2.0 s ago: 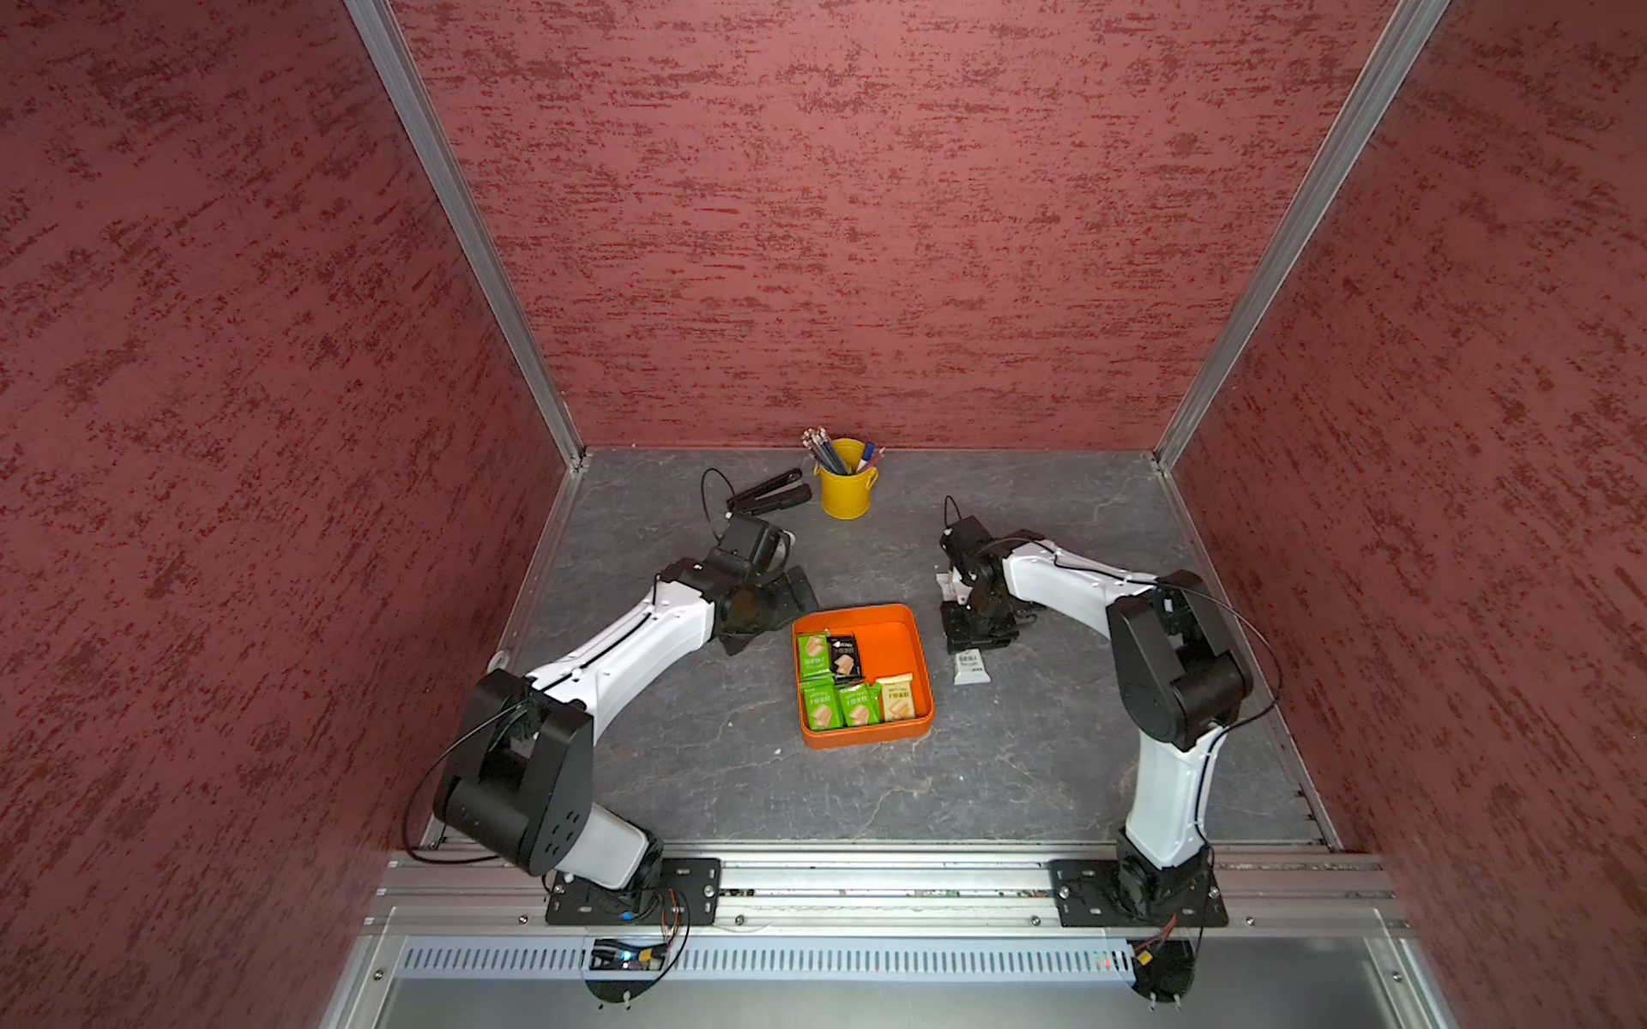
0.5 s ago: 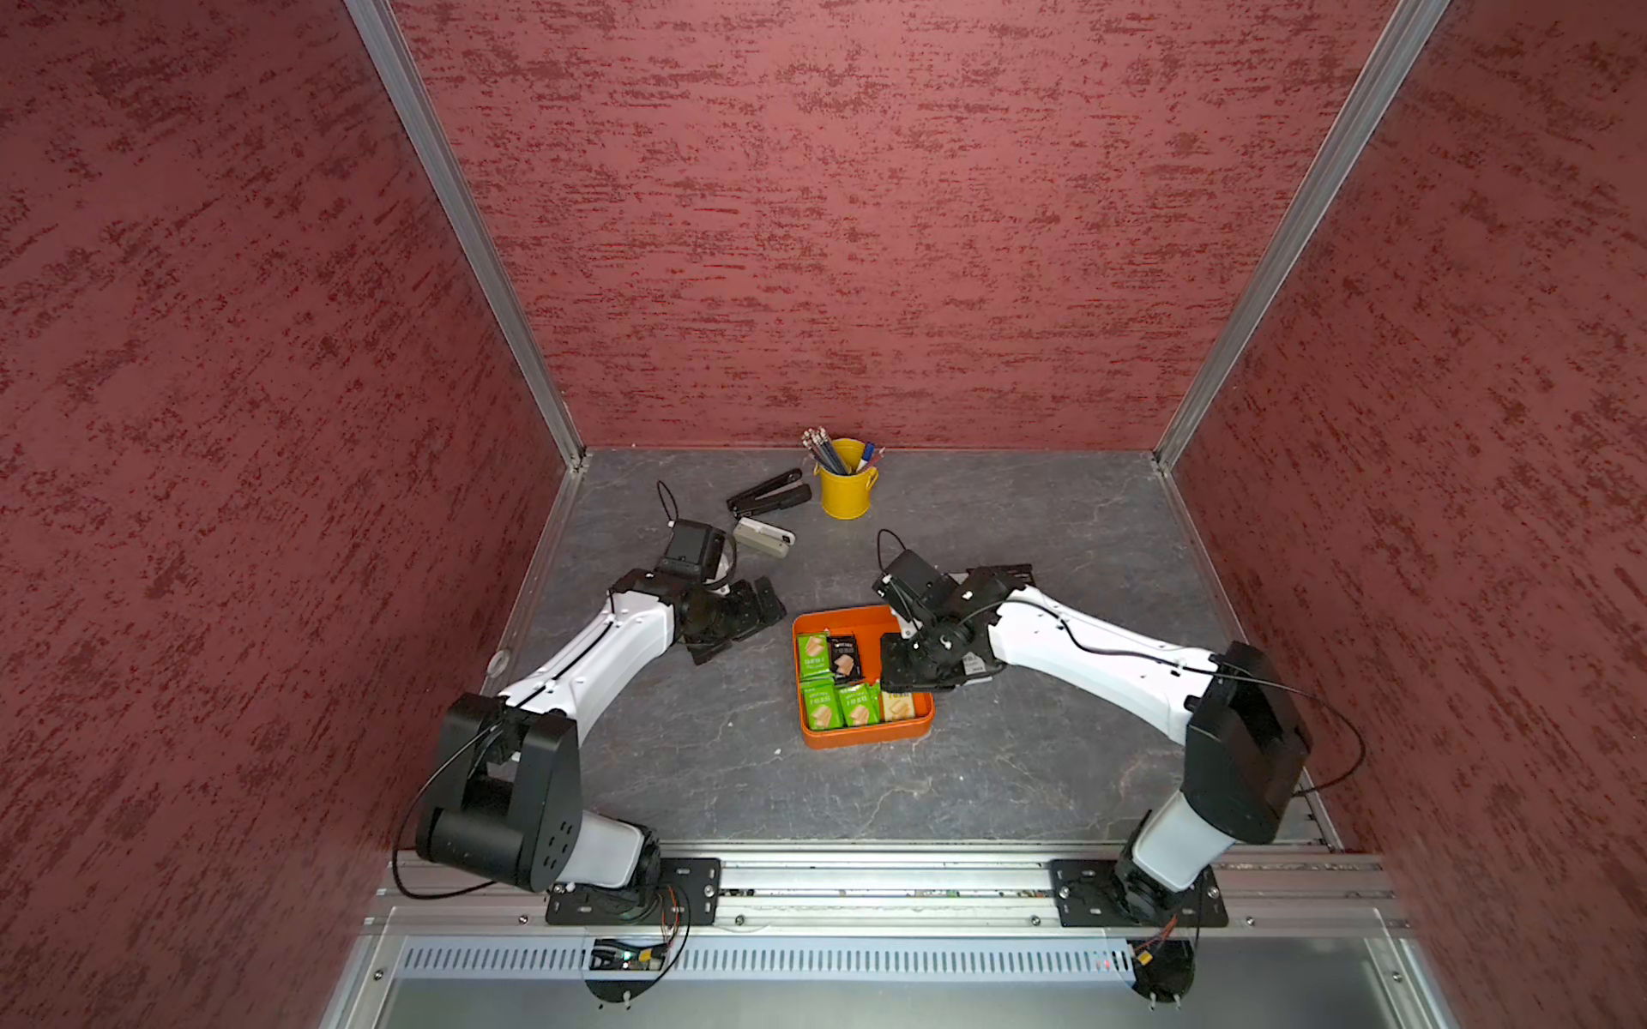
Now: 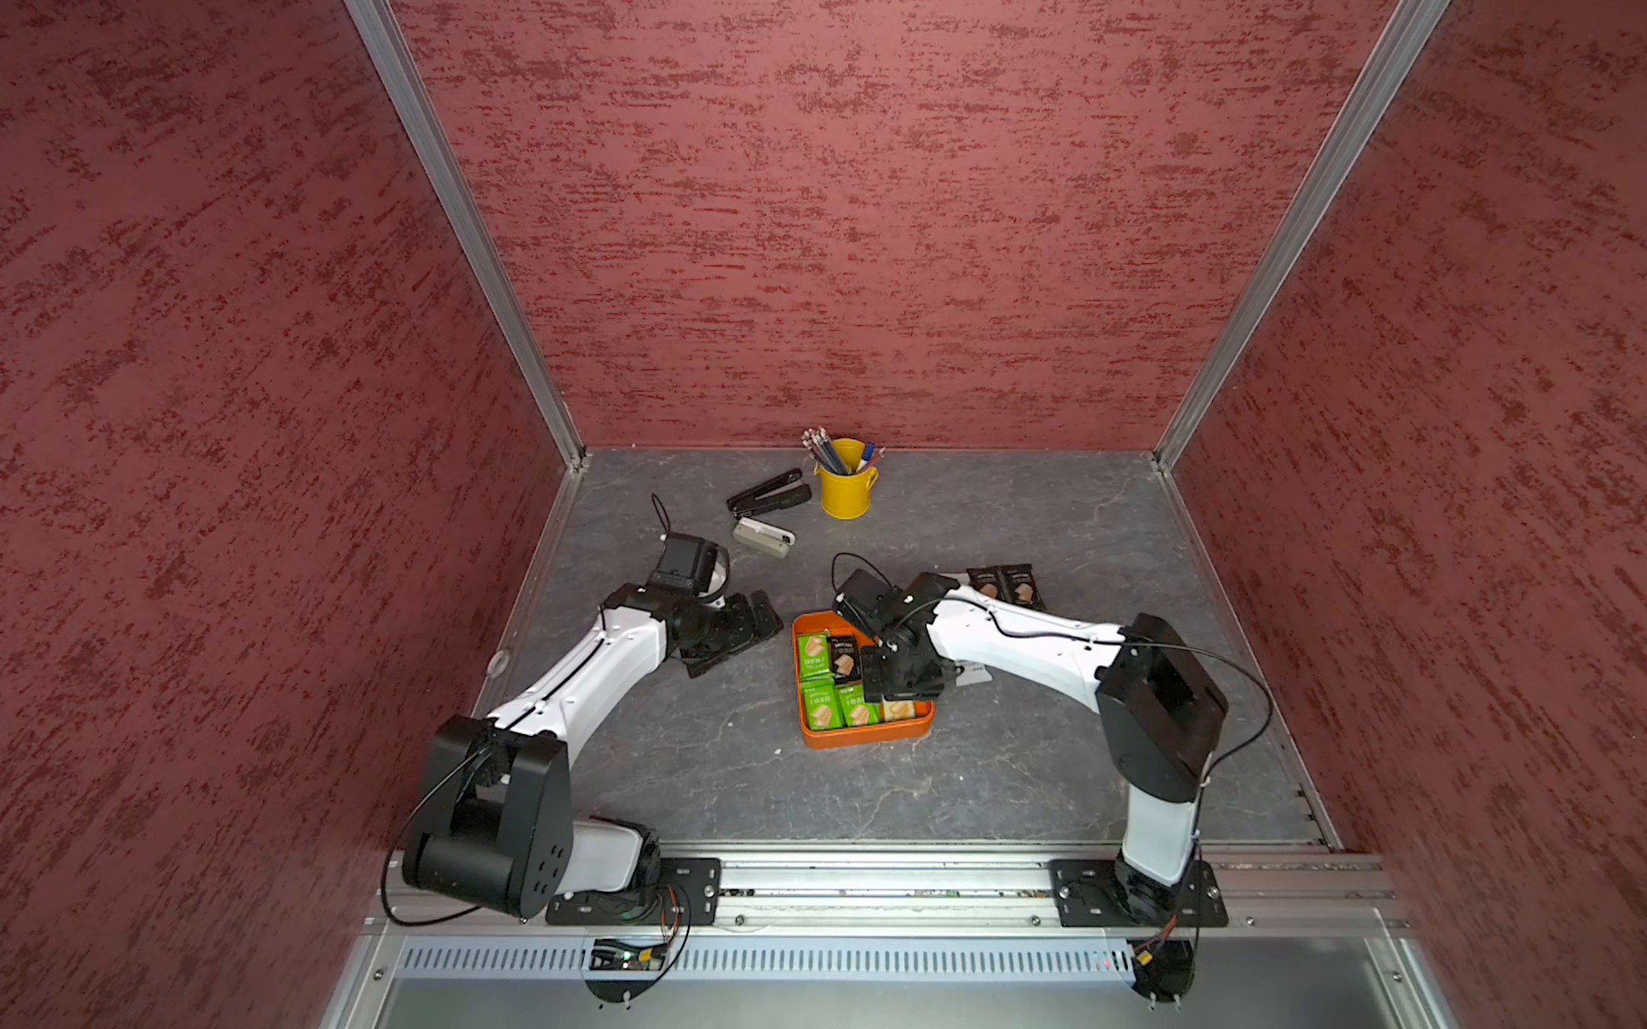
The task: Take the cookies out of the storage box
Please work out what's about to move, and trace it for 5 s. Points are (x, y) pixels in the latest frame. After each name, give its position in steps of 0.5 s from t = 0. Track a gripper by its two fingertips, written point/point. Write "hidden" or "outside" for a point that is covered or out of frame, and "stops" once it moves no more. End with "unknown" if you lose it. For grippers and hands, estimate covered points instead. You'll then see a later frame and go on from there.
yellow cookie packet: (895, 697) (895, 697) (895, 697) (895, 697) (890, 682) (895, 651) (958, 632) (1010, 638) (1004, 648) stops
robot's left gripper: (728, 654)/(781, 626) (724, 660)/(777, 632) (724, 659)/(777, 630) (725, 658)/(777, 629) (725, 659)/(777, 630) (732, 653)/(786, 625) (770, 635)/(826, 613) (794, 620)/(851, 599) stops
robot's right gripper: (876, 696)/(910, 694) (883, 703)/(922, 699) (876, 703)/(916, 697) (882, 697)/(909, 693) (874, 664)/(900, 658) (881, 629)/(906, 624) (947, 611)/(974, 607) (1000, 620)/(1026, 618) (988, 635)/(1012, 634) (982, 640)/(1010, 638) (975, 624)/(1009, 625)

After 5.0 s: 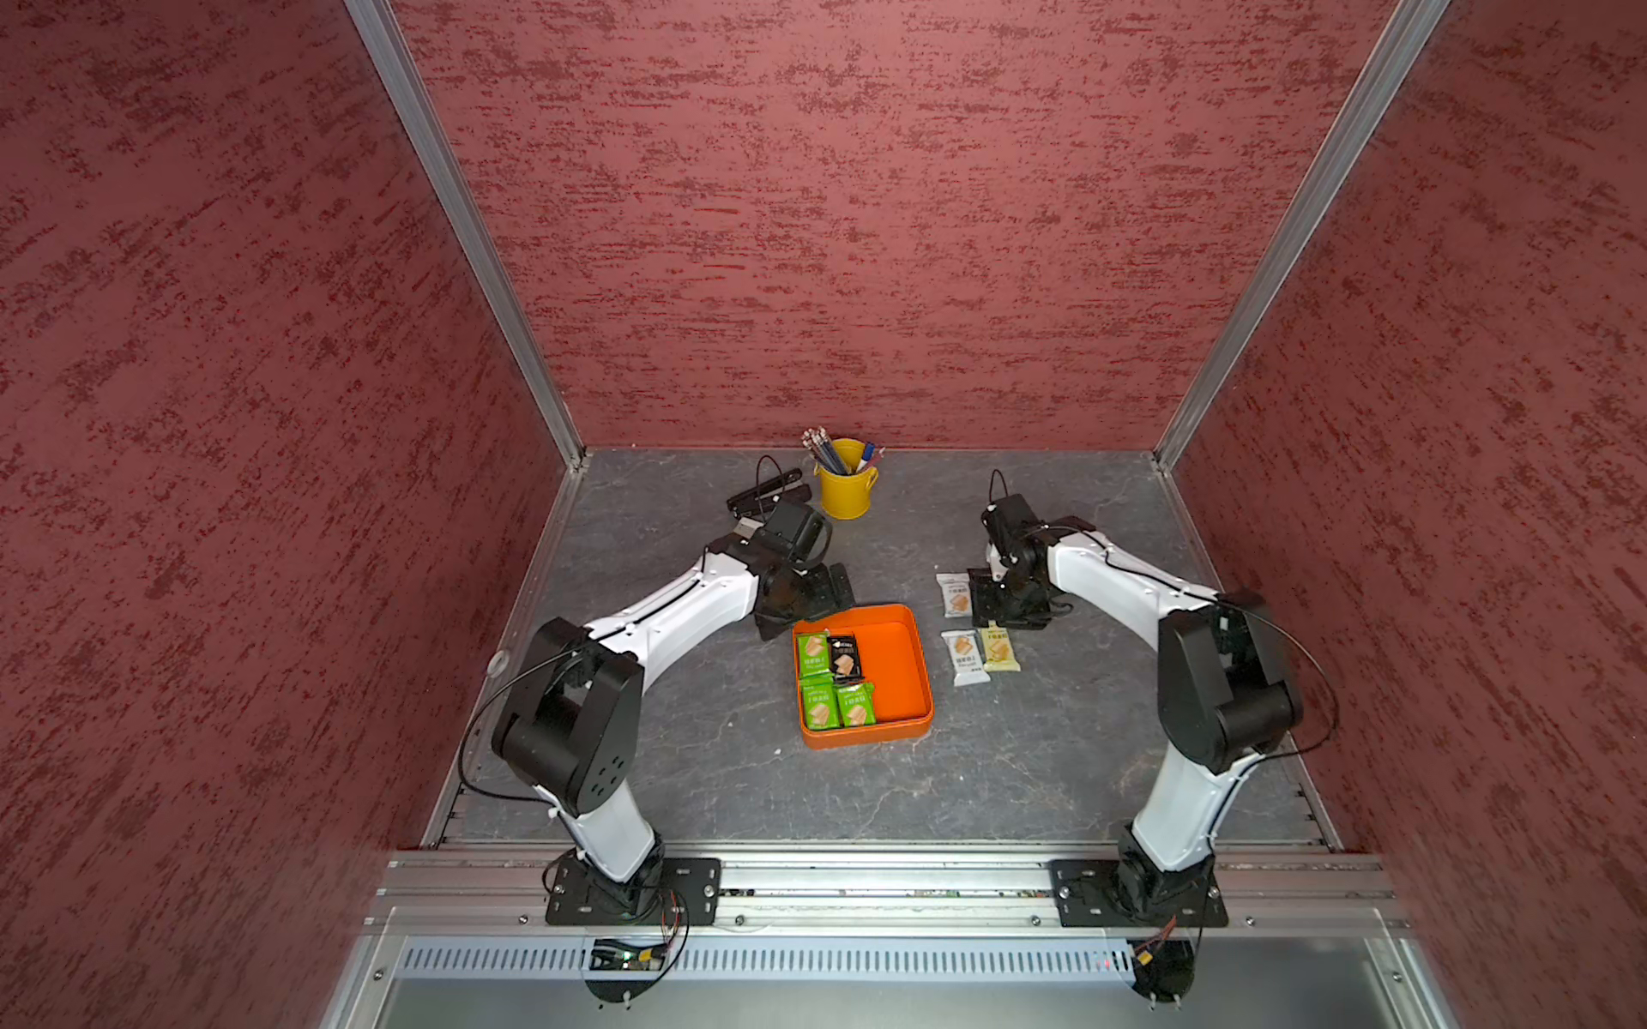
black cookie packet: (844, 659) (844, 659) (844, 659) (844, 659) (846, 659) (852, 661) (855, 661) (857, 661) (857, 661) (861, 661) (880, 648)
robot's left gripper: (793, 623)/(849, 601) (752, 638)/(807, 611) (732, 649)/(784, 619) (723, 659)/(776, 628) stops
robot's right gripper: (975, 624)/(1009, 625) (912, 622)/(943, 630) (850, 646)/(882, 651) (835, 646)/(867, 649) (834, 656)/(866, 657) (846, 658)/(879, 658) (841, 655)/(880, 648) (836, 649)/(873, 637) (842, 661)/(875, 648) (852, 663)/(875, 654) (851, 640)/(877, 634)

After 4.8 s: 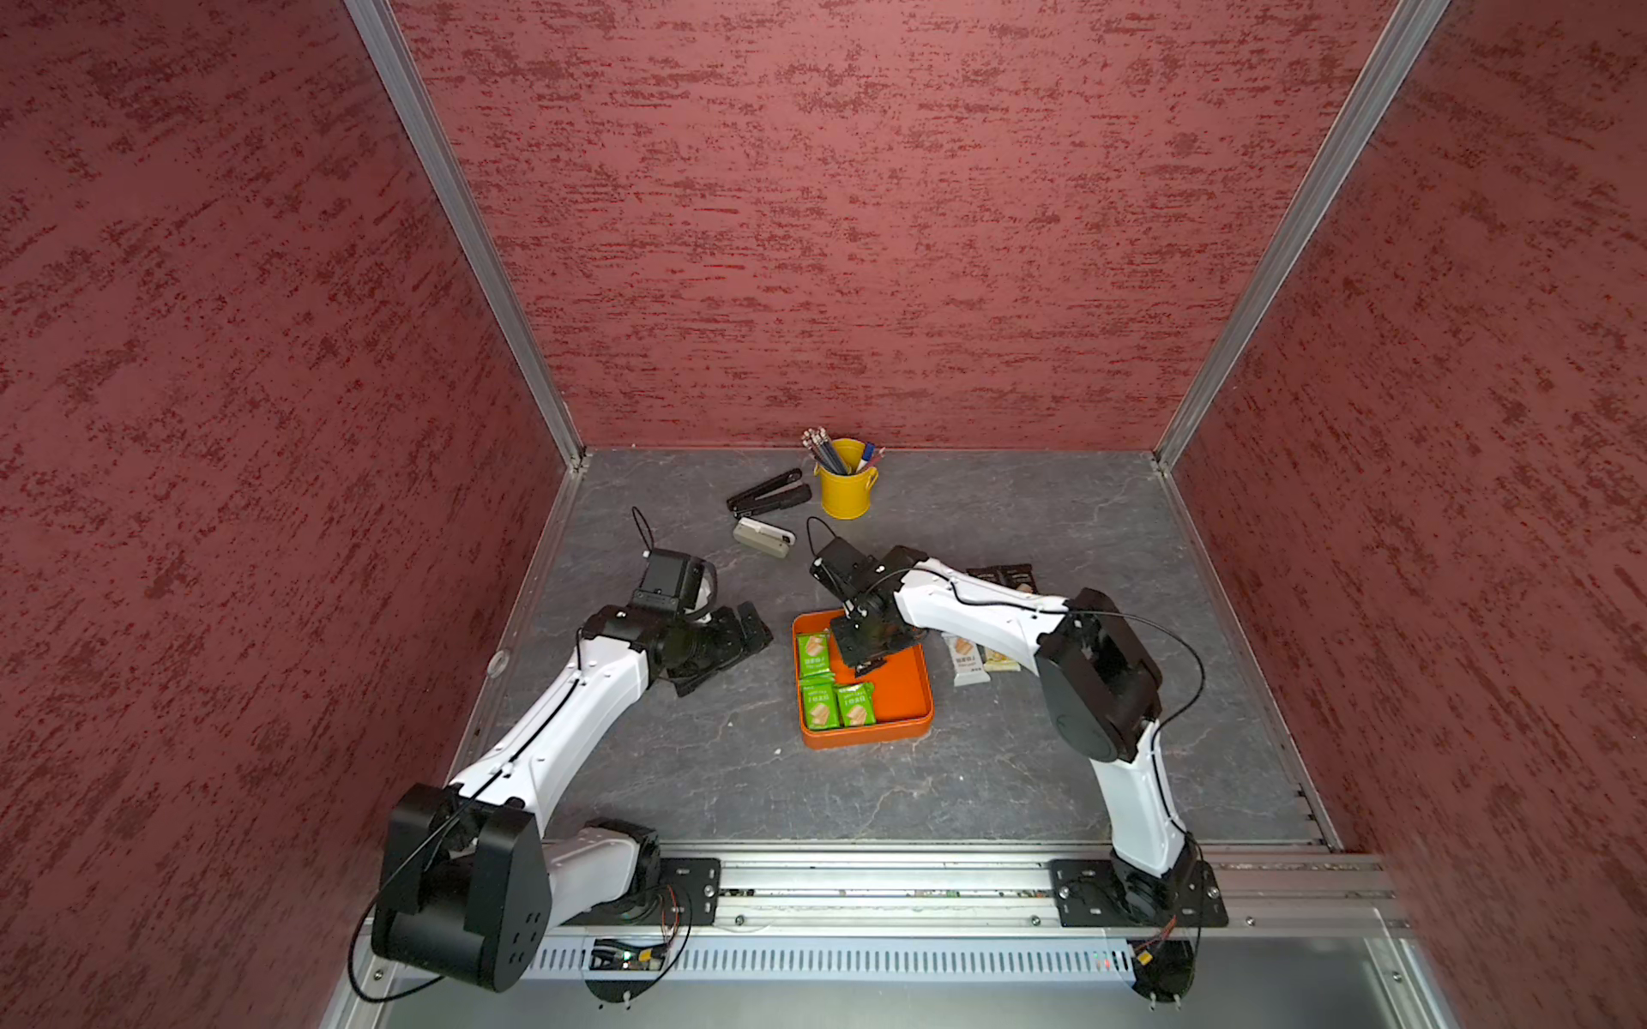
black cookie packet: (865, 656) (903, 635) (1012, 626) (1028, 638) stops
robot's left gripper: (717, 669)/(771, 637) (746, 649)/(802, 621) (796, 641)/(856, 617) (824, 665)/(887, 644) (808, 682)/(872, 663) (827, 692)/(889, 676) (847, 709)/(893, 697) (841, 713)/(886, 702) (846, 714)/(881, 705) (851, 711)/(878, 705) (841, 688)/(867, 682)
robot's right gripper: (851, 656)/(875, 648) (882, 632)/(908, 626) (999, 622)/(1025, 623) (1027, 646)/(1052, 649) (1021, 644)/(1059, 647) (1014, 604)/(1057, 614) (1004, 609)/(1041, 622) stops

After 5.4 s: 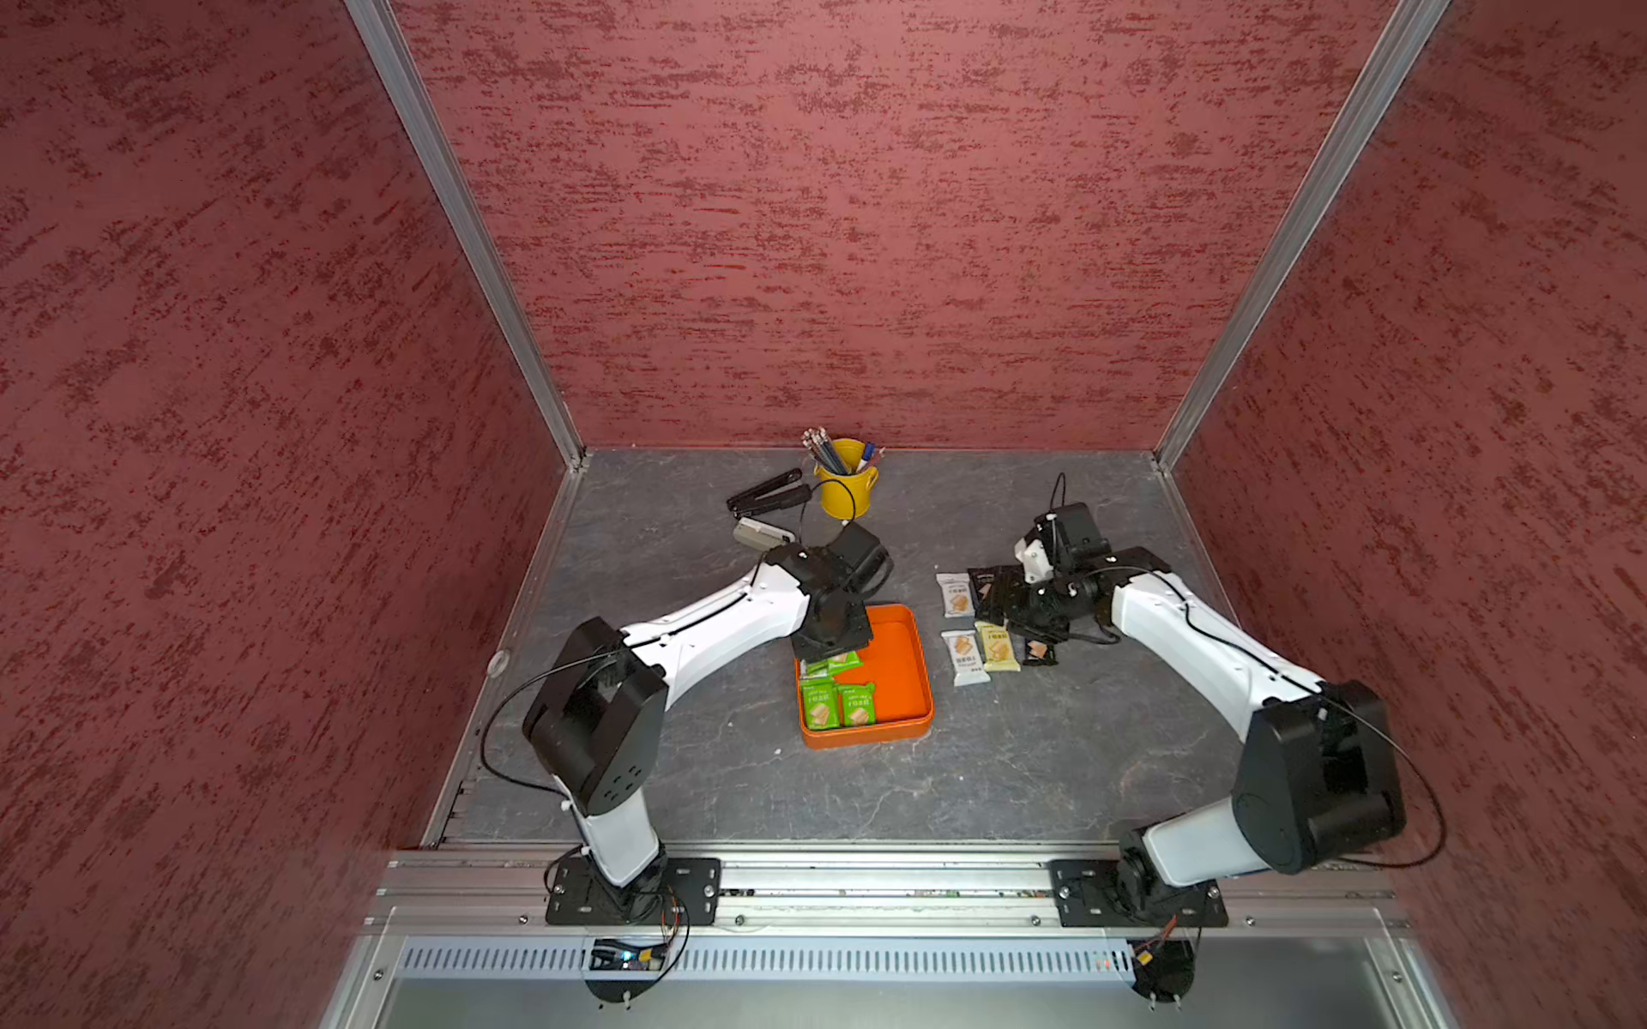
green cookie packet: (839, 659) (764, 628) (749, 629) (733, 630) (723, 630) hidden hidden hidden hidden hidden hidden
robot's left gripper: (827, 649)/(853, 641) (749, 622)/(774, 612) (709, 626)/(733, 616) (710, 630)/(736, 621) (722, 621)/(766, 604) (785, 636)/(833, 620) (811, 655)/(858, 642) (810, 657)/(857, 643) (818, 654)/(864, 642) (803, 658)/(850, 645) (802, 652)/(848, 641)
robot's right gripper: (975, 615)/(1006, 627) (940, 593)/(970, 606) (929, 571)/(958, 585) (932, 572)/(962, 586) (942, 578)/(974, 591) (953, 601)/(987, 611) (969, 615)/(1003, 624) (981, 615)/(1016, 625) stops

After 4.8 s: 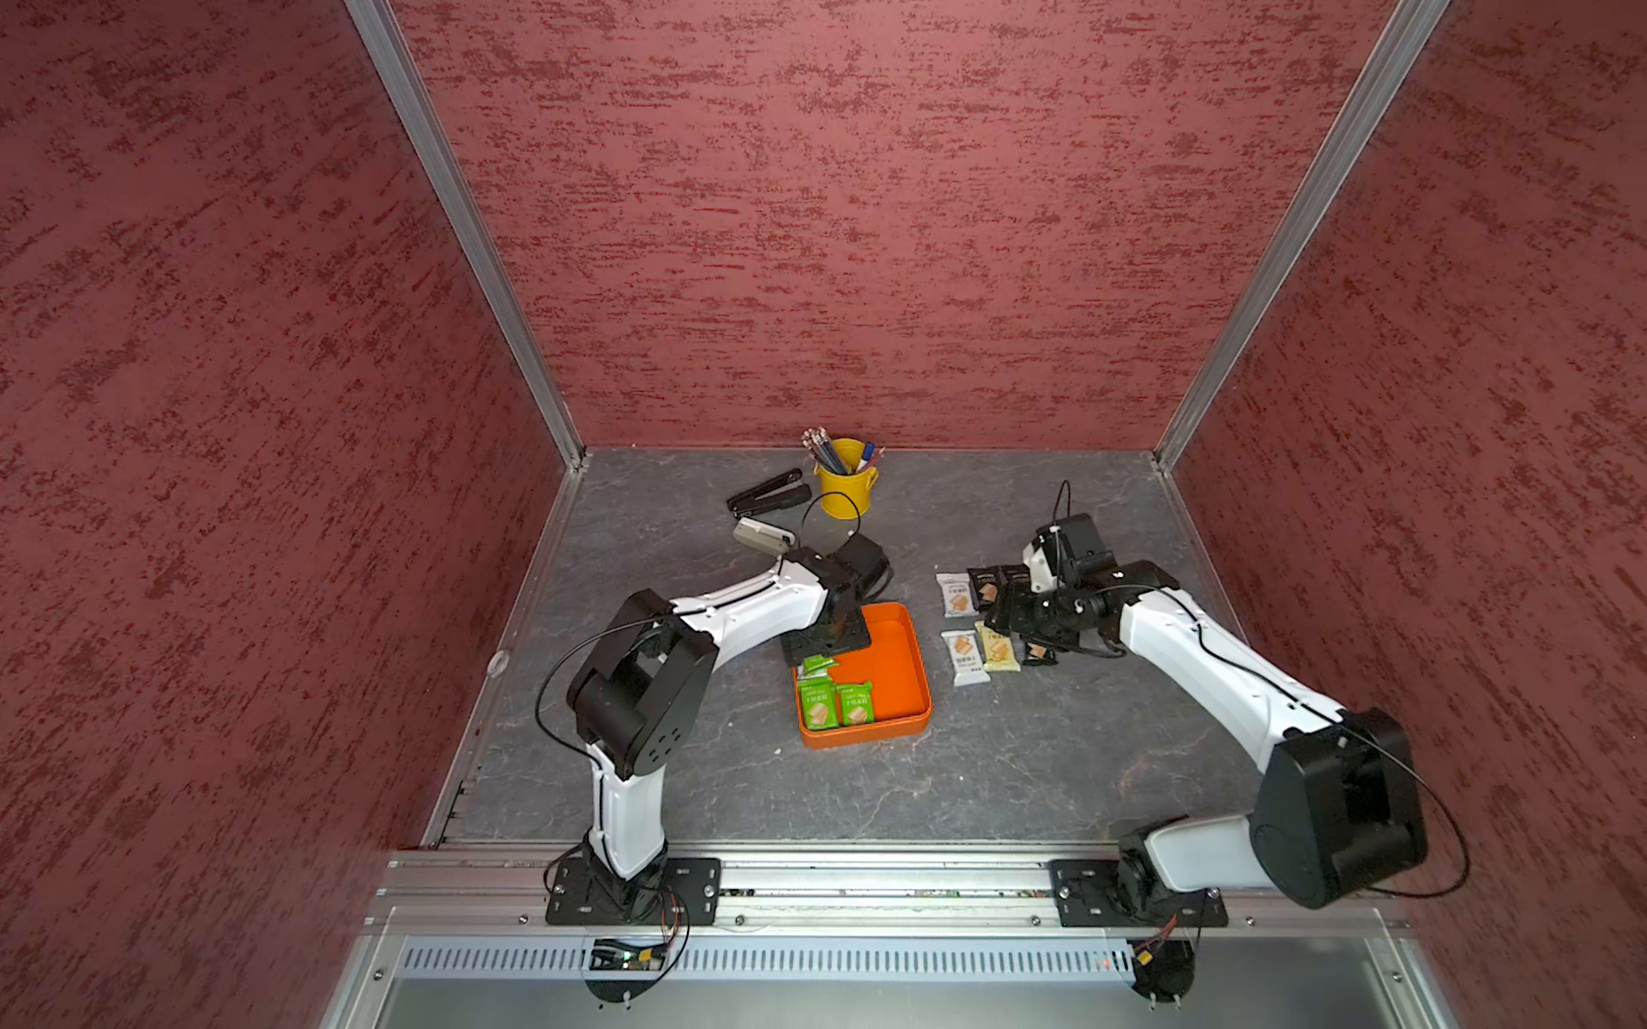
green cookie packet: (816, 656) (821, 656) (839, 656) (839, 656) (841, 656) (847, 656) (860, 653) (847, 633) (786, 634) (726, 635) (682, 638)
robot's left gripper: (801, 654)/(847, 642) (808, 651)/(851, 641) (813, 652)/(849, 645) (830, 643)/(870, 635) (827, 652)/(867, 646) (836, 653)/(860, 650) (850, 651)/(874, 648) (839, 625)/(864, 618) (728, 627)/(752, 616) (664, 629)/(687, 617) (670, 637)/(693, 627)
robot's right gripper: (987, 621)/(1021, 632) (989, 619)/(1024, 631) (991, 619)/(1026, 631) (995, 624)/(1030, 636) (997, 625)/(1033, 636) (998, 626)/(1034, 637) (1000, 624)/(1036, 635) (990, 631)/(1023, 643) (965, 613)/(994, 629) stops

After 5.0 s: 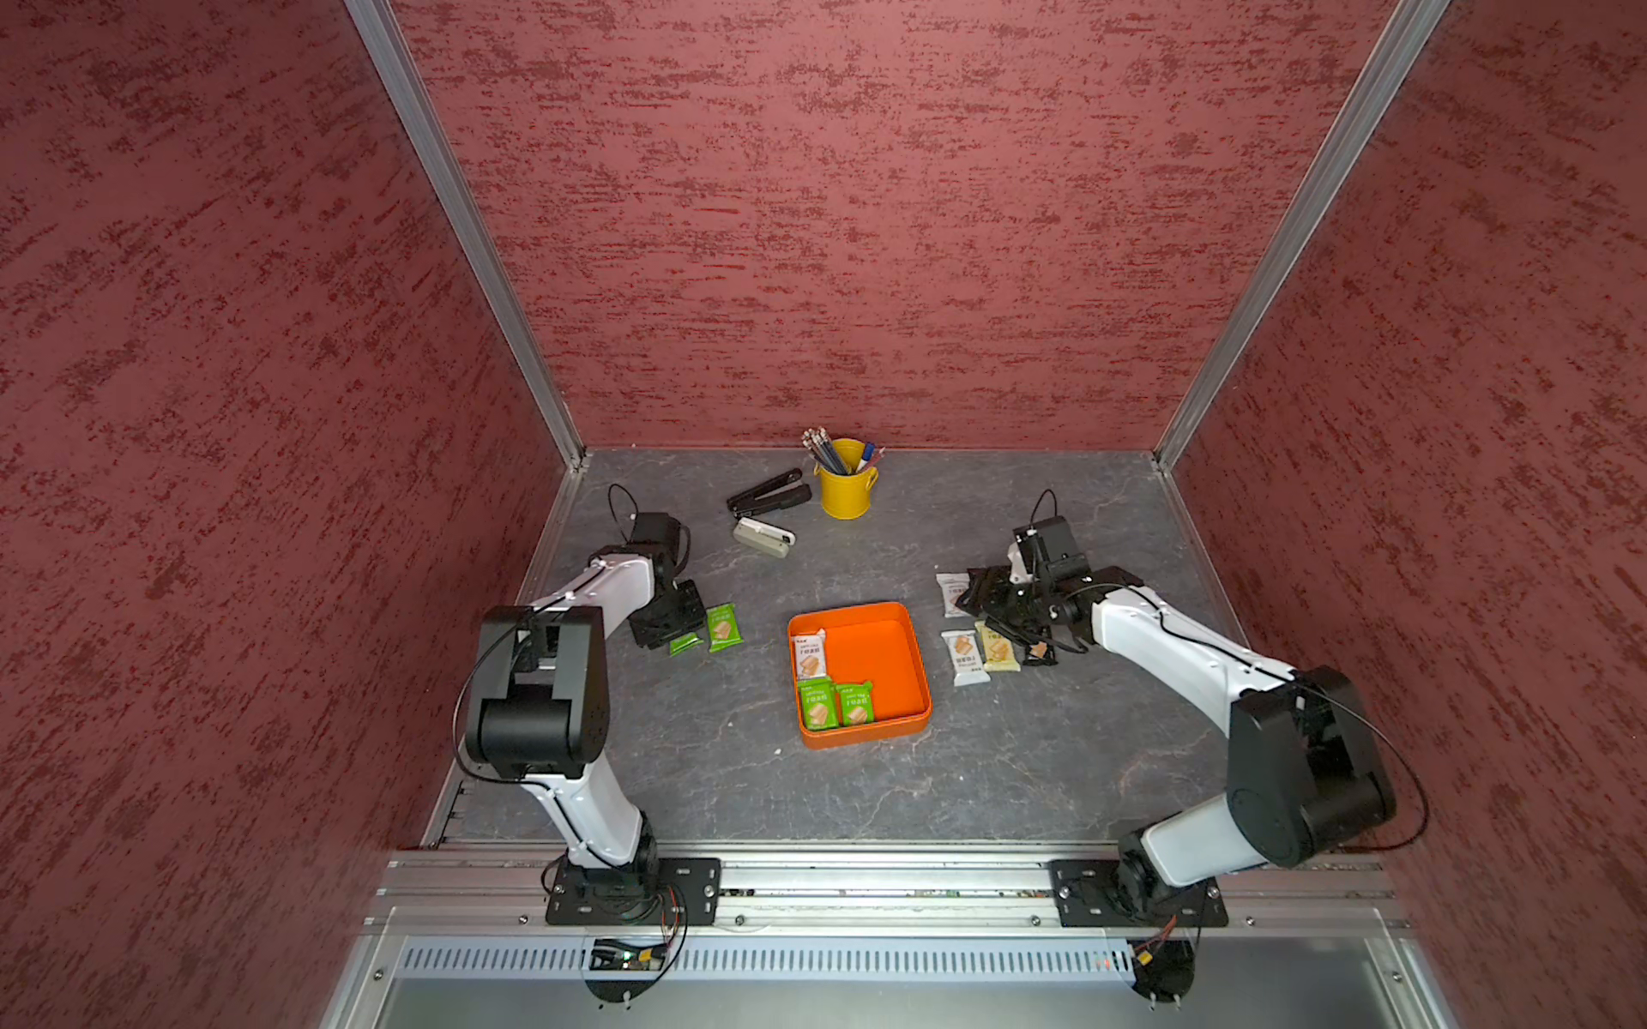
white cookie packet: (808, 656) (808, 656) (808, 656) (808, 656) (808, 656) (808, 656) (821, 659) (826, 661) (826, 661) (829, 661) (842, 661)
robot's left gripper: (670, 637)/(693, 627) (664, 646)/(698, 631) (703, 636)/(741, 616) (797, 634)/(839, 621) (815, 645)/(856, 638) (807, 664)/(849, 658) (818, 663)/(859, 657) (818, 657)/(860, 650) (811, 657)/(853, 649) (814, 666)/(851, 657) (828, 661)/(852, 654)
robot's right gripper: (956, 603)/(985, 622) (958, 603)/(988, 622) (957, 607)/(988, 624) (958, 612)/(990, 625) (971, 612)/(1004, 624) (976, 617)/(1009, 629) (982, 618)/(1016, 631) (984, 626)/(1018, 638) stops

